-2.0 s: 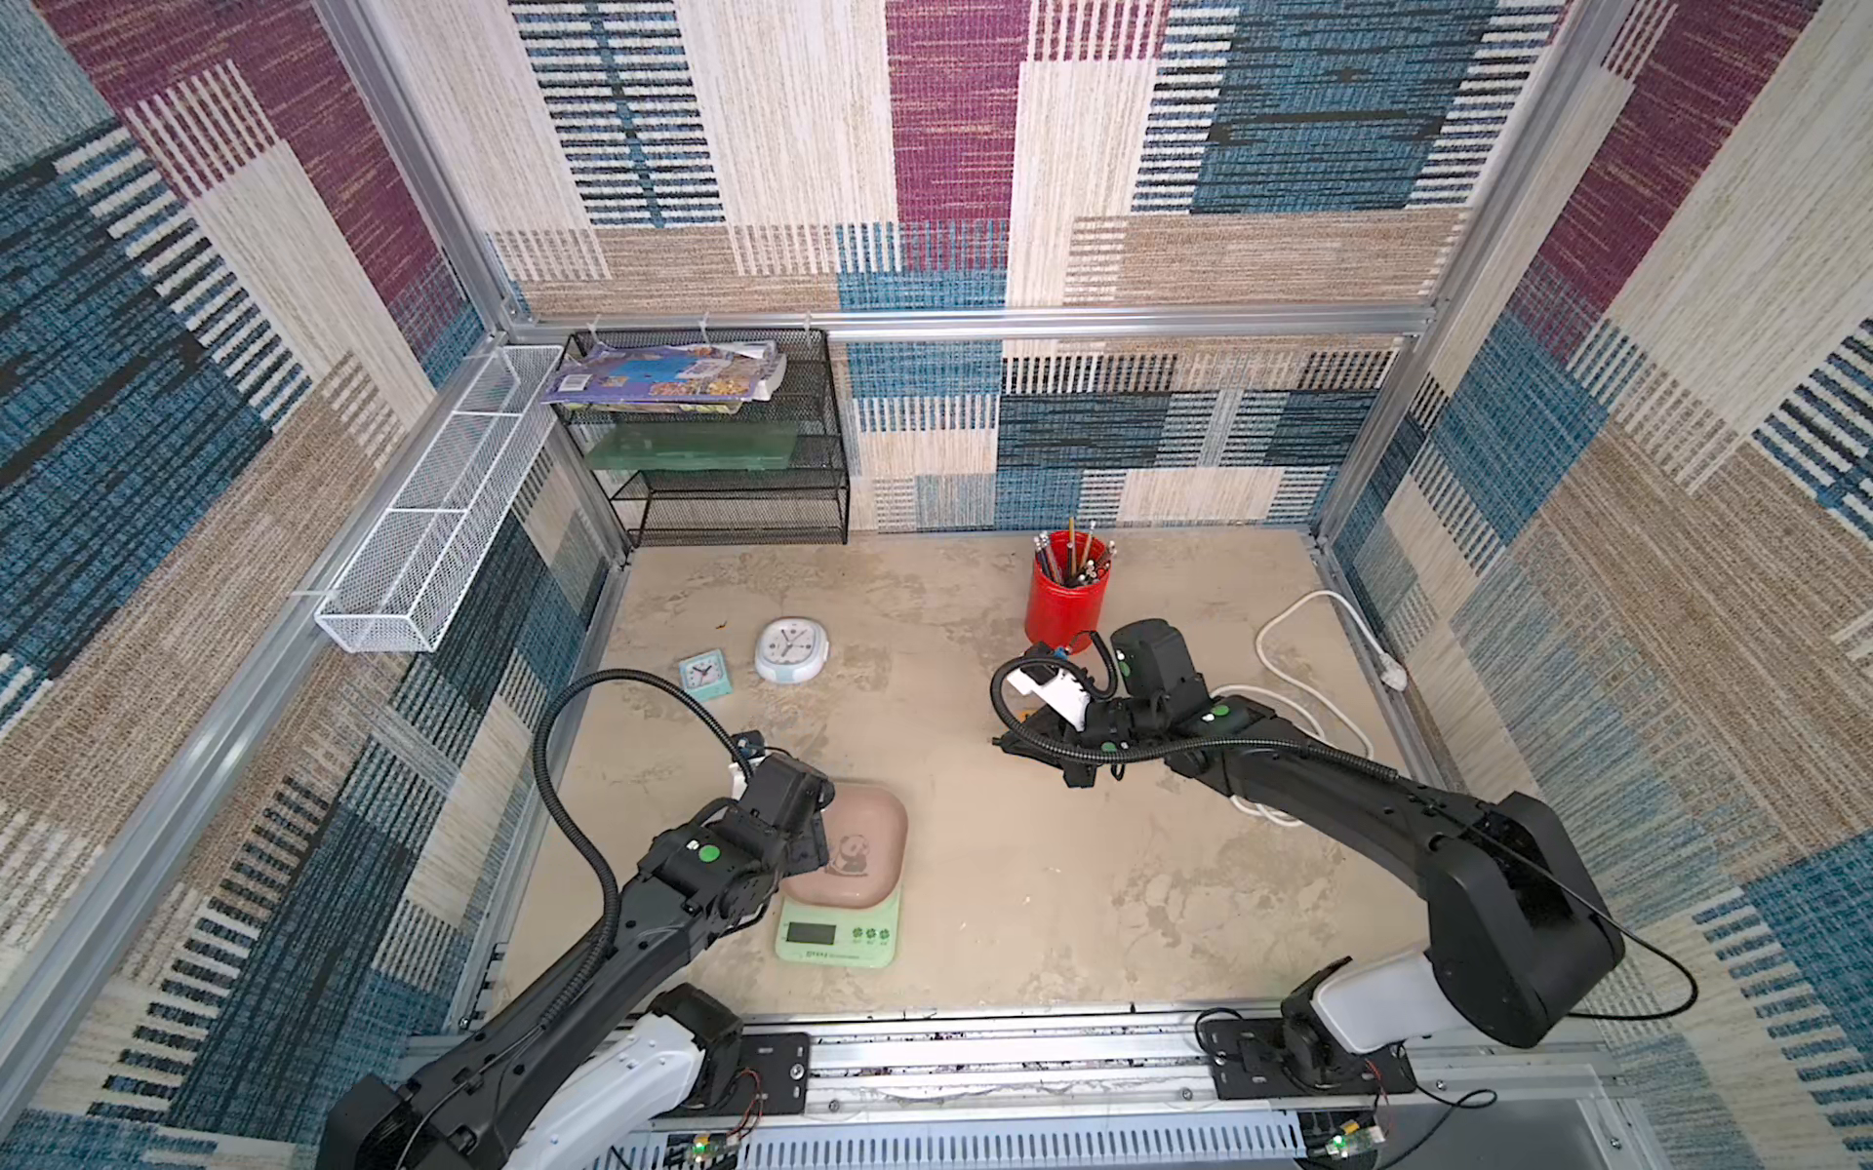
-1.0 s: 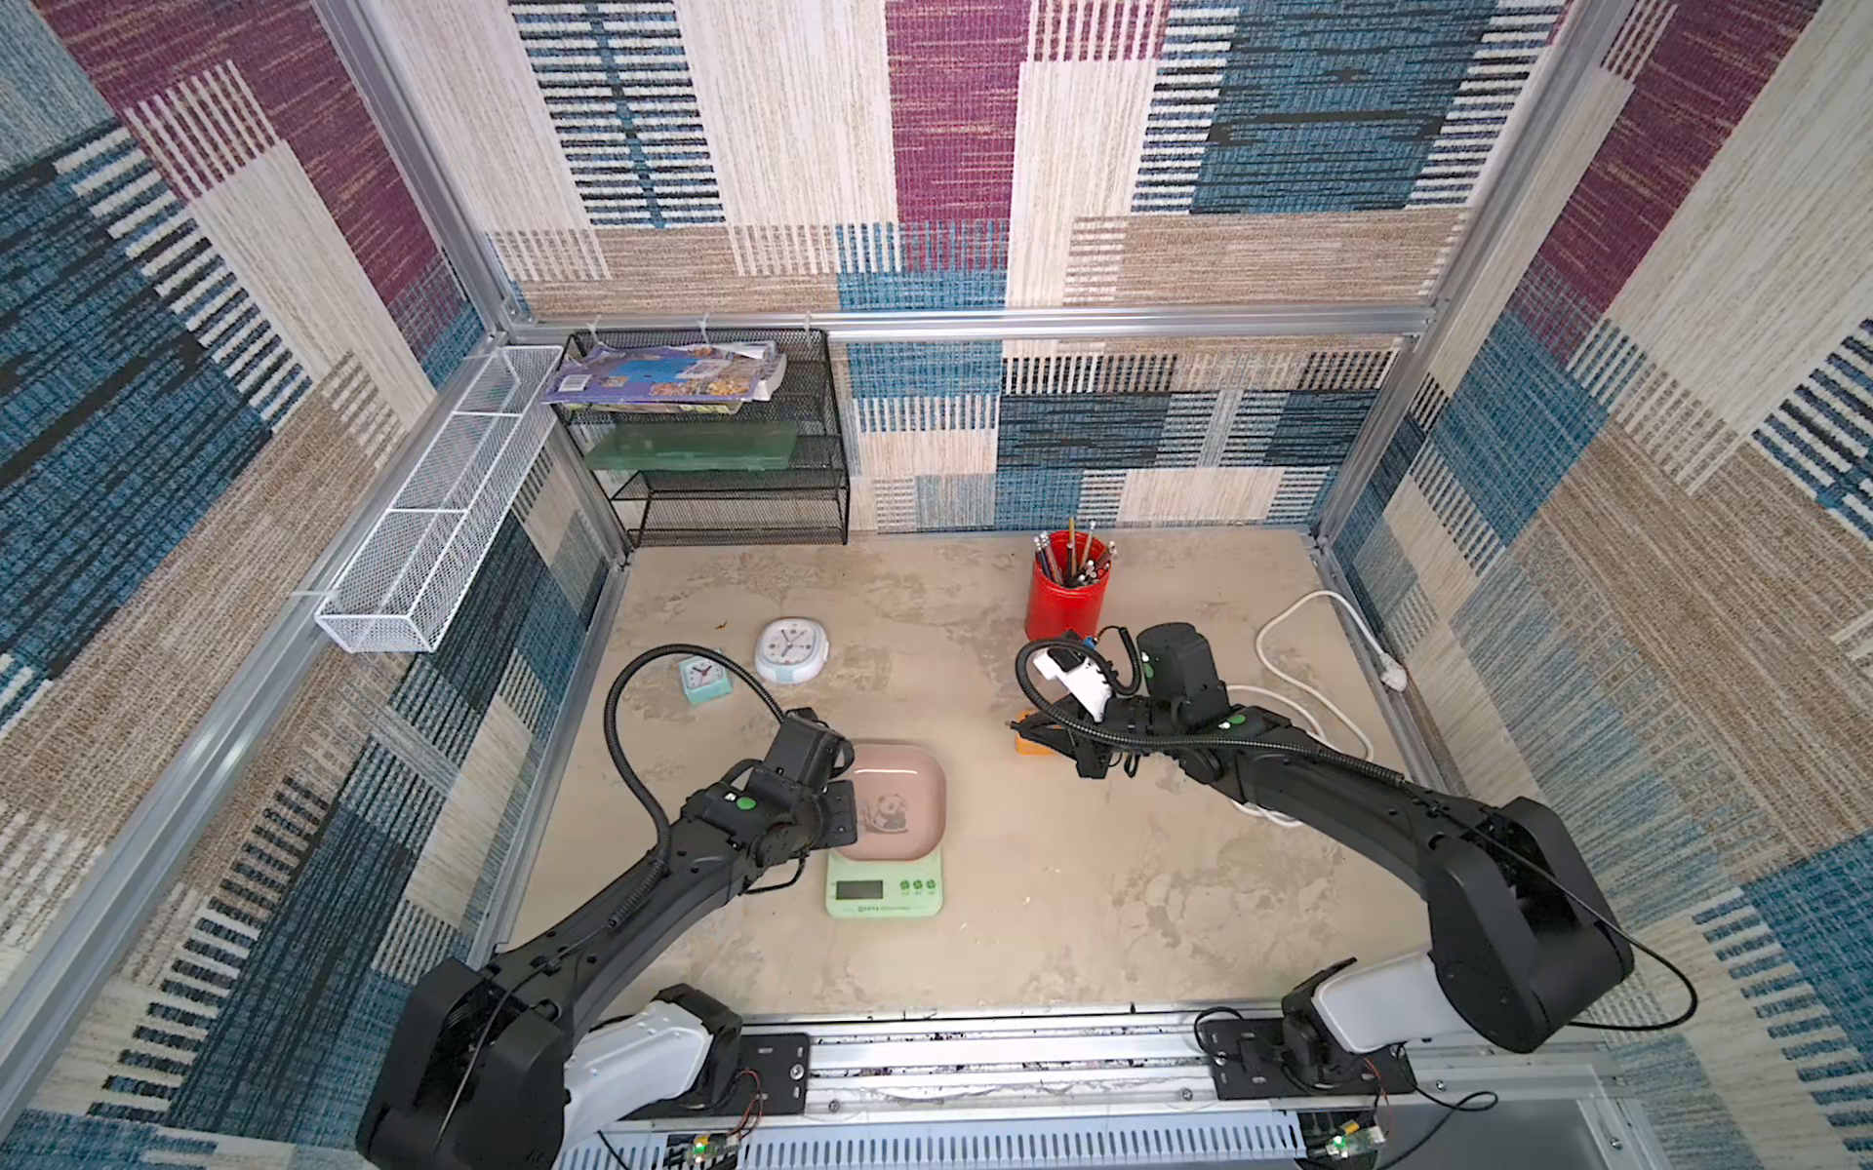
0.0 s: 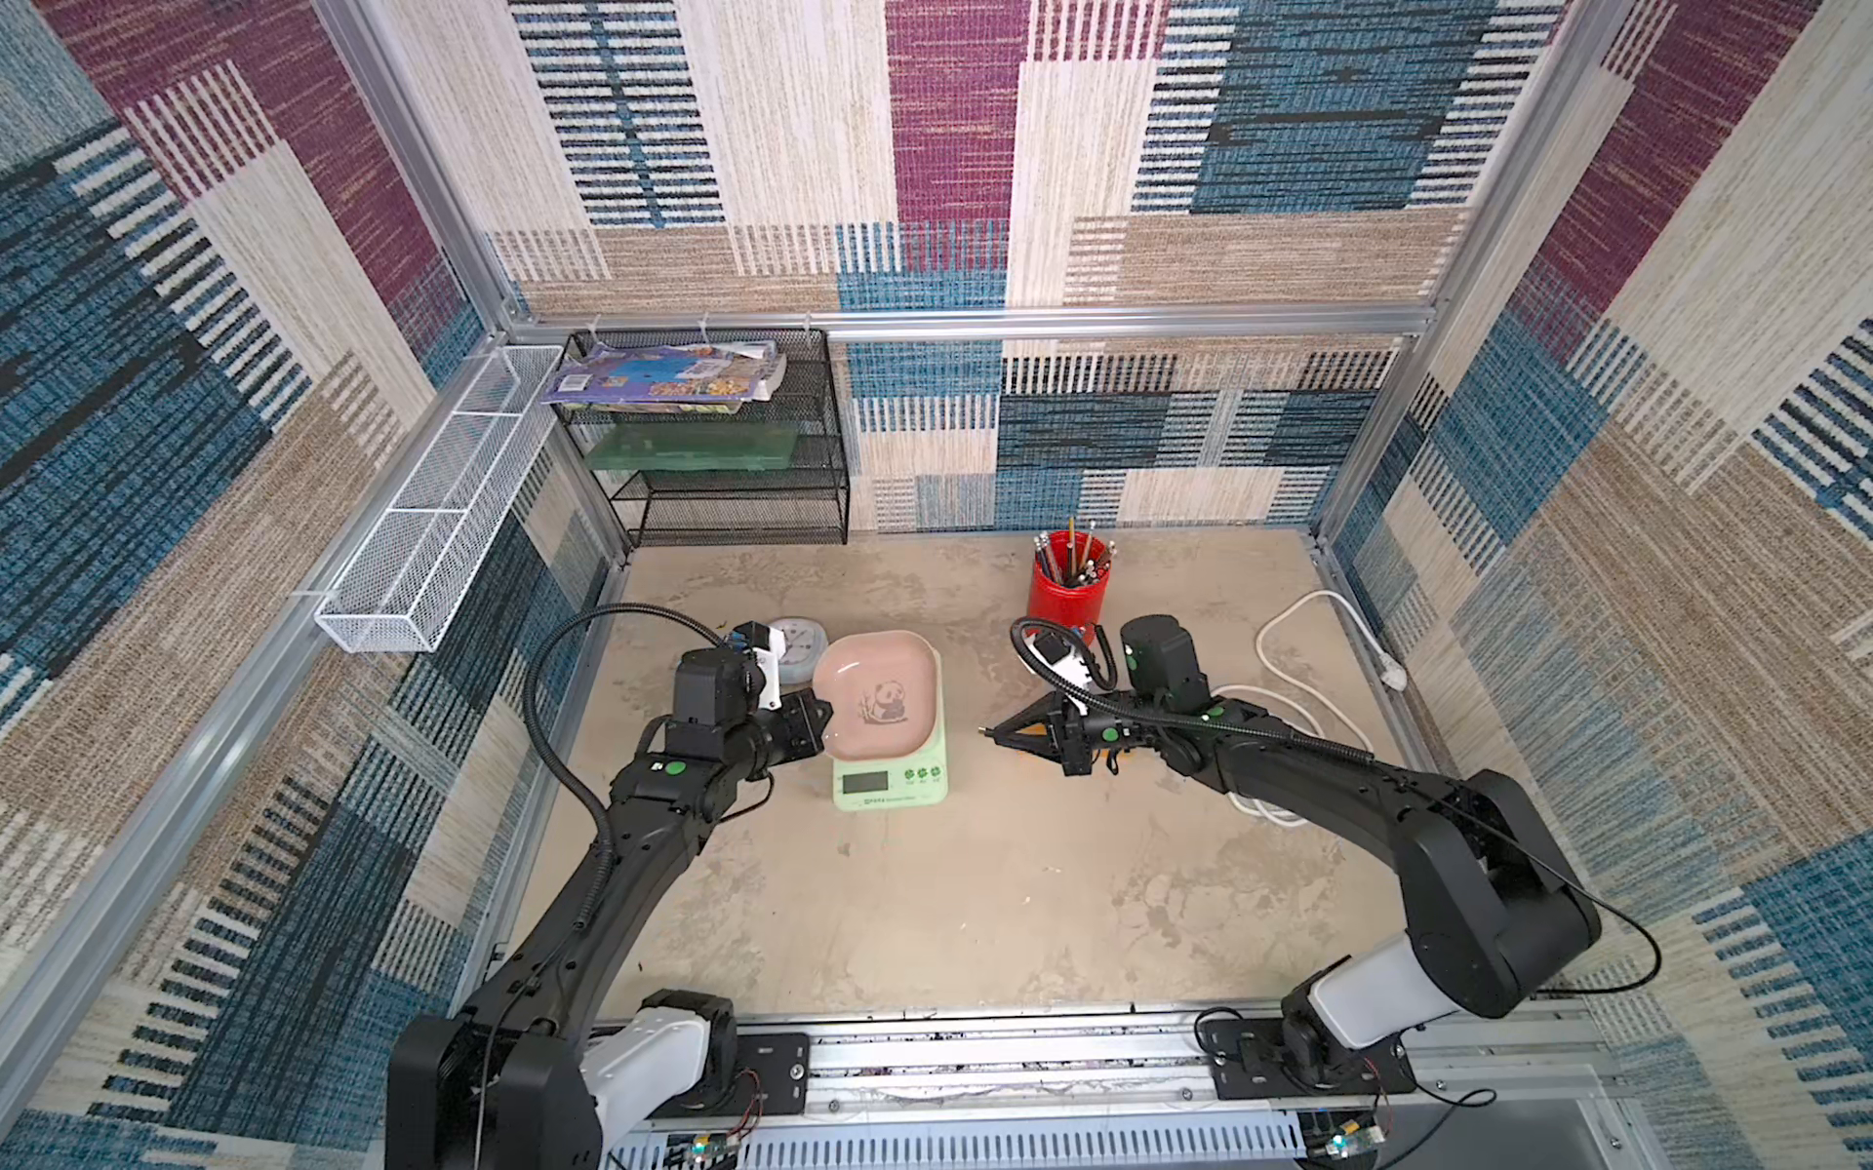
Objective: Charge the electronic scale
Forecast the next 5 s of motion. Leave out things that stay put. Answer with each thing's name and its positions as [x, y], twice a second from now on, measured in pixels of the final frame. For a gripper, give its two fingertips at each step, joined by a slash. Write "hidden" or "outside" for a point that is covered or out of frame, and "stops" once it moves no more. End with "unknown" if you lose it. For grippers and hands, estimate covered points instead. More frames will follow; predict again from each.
green electronic scale with pink tray: [884, 720] [894, 700] [898, 696] stops
robot's left gripper: [827, 710]/[829, 709] [838, 684]/[839, 684] [843, 680]/[844, 680] [846, 680]/[847, 680] stops

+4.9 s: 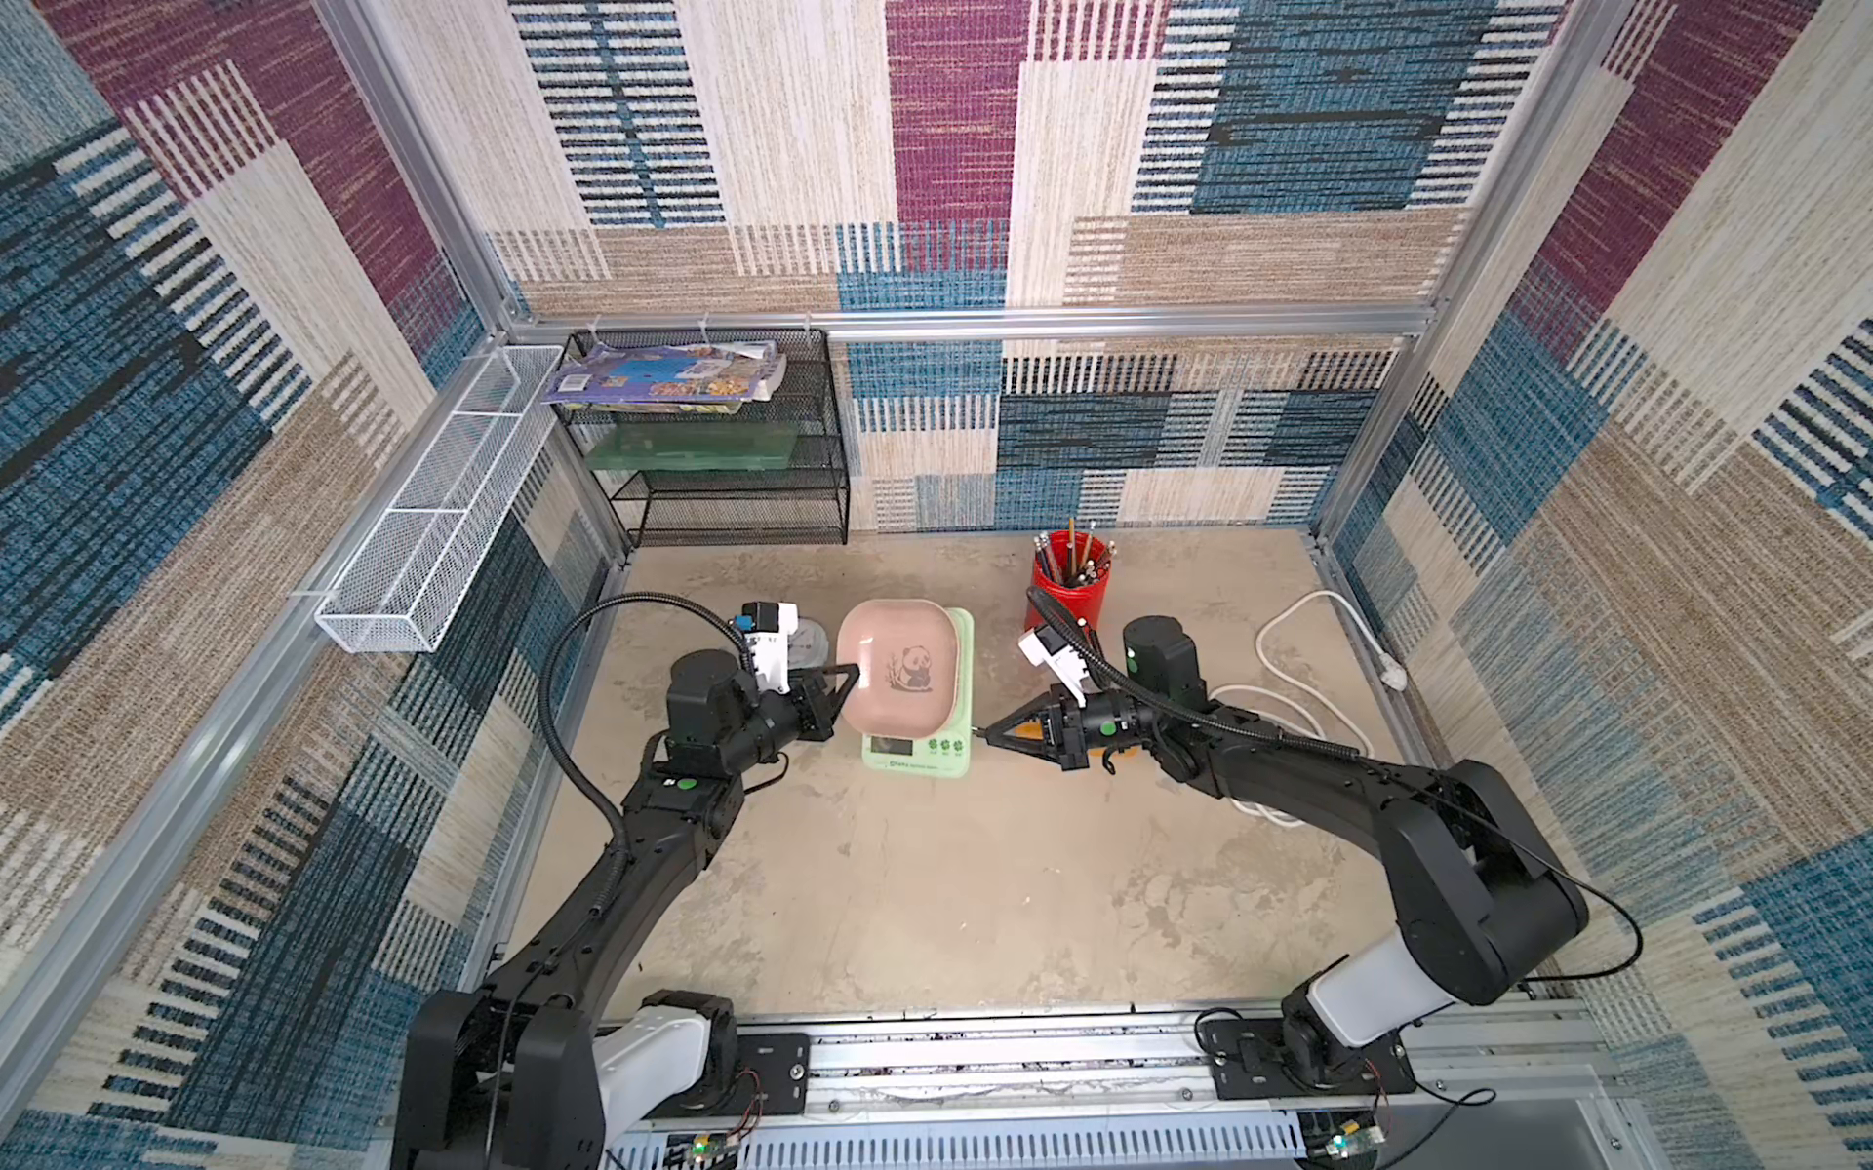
green electronic scale with pink tray: [907, 687] [910, 687] [910, 684] [913, 687] [919, 693] [928, 703] [935, 709] [946, 721] [950, 735] stops
robot's left gripper: [857, 671]/[858, 671] [859, 670]/[861, 670] [859, 668]/[860, 668] [861, 667]/[863, 667] [869, 670]/[871, 670] [879, 683]/[880, 683] [884, 694]/[885, 693] [900, 707]/[902, 707] [906, 723]/[908, 723] [908, 727]/[910, 727] [894, 719]/[925, 711]
robot's right gripper: [987, 737]/[987, 735] [989, 735]/[989, 734] [987, 733]/[988, 732] [985, 739]/[986, 738] [985, 742]/[985, 741] [988, 746]/[992, 735] [1013, 727]/[1024, 712] [1062, 696]/[1082, 682] [1103, 680]/[1127, 670] [1137, 671]/[1168, 666] [1156, 666]/[1189, 664]

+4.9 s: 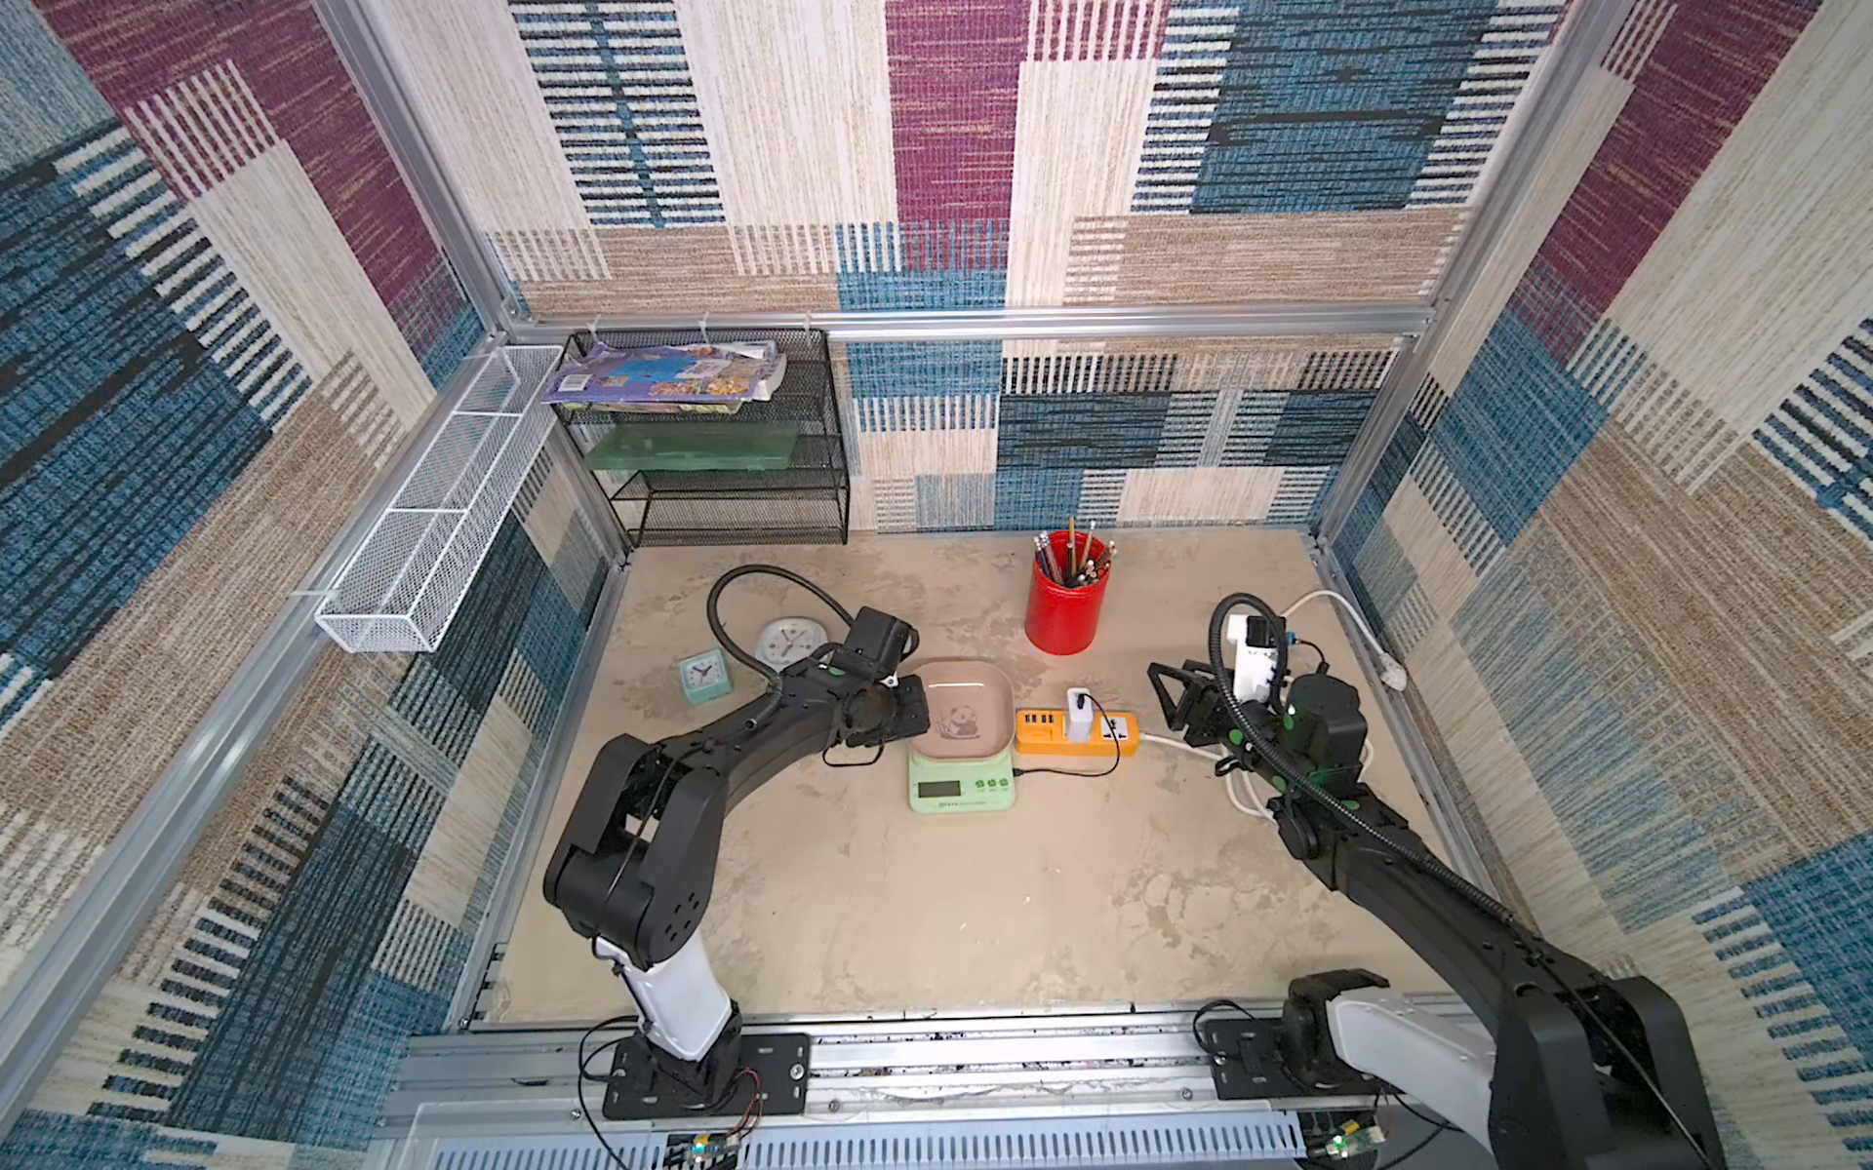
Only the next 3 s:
robot's left gripper: [899, 723]/[924, 716] [849, 661]/[903, 660] [730, 672]/[807, 665] [659, 744]/[737, 724] [677, 734]/[754, 721] [698, 724]/[768, 716] [704, 704]/[777, 700]
robot's right gripper: [1152, 667]/[1184, 665] [1199, 657]/[1245, 664] [1276, 651]/[1344, 682] [1258, 678]/[1327, 702] [1226, 679]/[1297, 691] [1213, 676]/[1284, 682] [1212, 676]/[1283, 681]

